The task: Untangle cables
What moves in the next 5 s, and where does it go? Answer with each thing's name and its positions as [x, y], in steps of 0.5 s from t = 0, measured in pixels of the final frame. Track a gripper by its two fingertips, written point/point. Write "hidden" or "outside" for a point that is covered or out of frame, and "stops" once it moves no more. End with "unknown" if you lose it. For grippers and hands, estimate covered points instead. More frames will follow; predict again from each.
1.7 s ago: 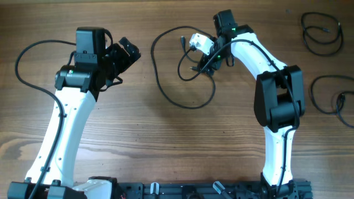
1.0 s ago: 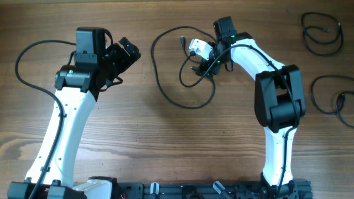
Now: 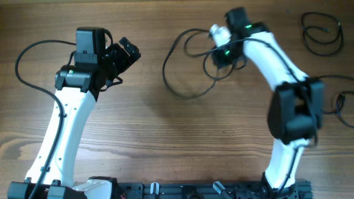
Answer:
long black cable: [192, 62] [219, 46] [243, 45] [275, 63] [283, 62] [274, 57] [269, 60] [264, 64] [262, 65] [262, 64] [277, 64]
robot's right gripper: [218, 60]/[219, 59] [299, 29]/[301, 29] outside outside outside [283, 47]/[291, 50] [258, 51]/[280, 59] [232, 83]/[251, 79] [229, 77]/[244, 72] [225, 71]/[235, 71] [240, 72]/[240, 72]

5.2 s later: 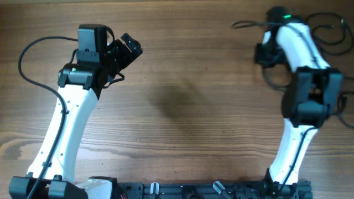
long black cable: [288, 64] [314, 61] [314, 60] [289, 55] [290, 54] [293, 54] stops
small coiled black cable: [329, 34] [334, 33] [337, 32] stops
robot's right gripper: [265, 65]/[265, 65] [329, 36]/[329, 36] [335, 31]/[337, 31] [295, 38]/[322, 48] [289, 35]/[320, 42] [288, 58]/[324, 63] [293, 50]/[330, 55] [273, 61]/[309, 59] [255, 95]/[287, 91] [251, 102]/[277, 101] [250, 102]/[277, 101]

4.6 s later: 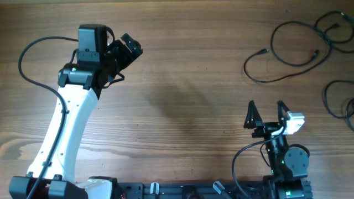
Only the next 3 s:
robot's left gripper: [119, 63]/[139, 45] [119, 63]/[139, 45] [113, 71]/[135, 52] [93, 86]/[115, 75] [93, 103]/[121, 101] [91, 107]/[119, 104] [91, 107]/[119, 104]

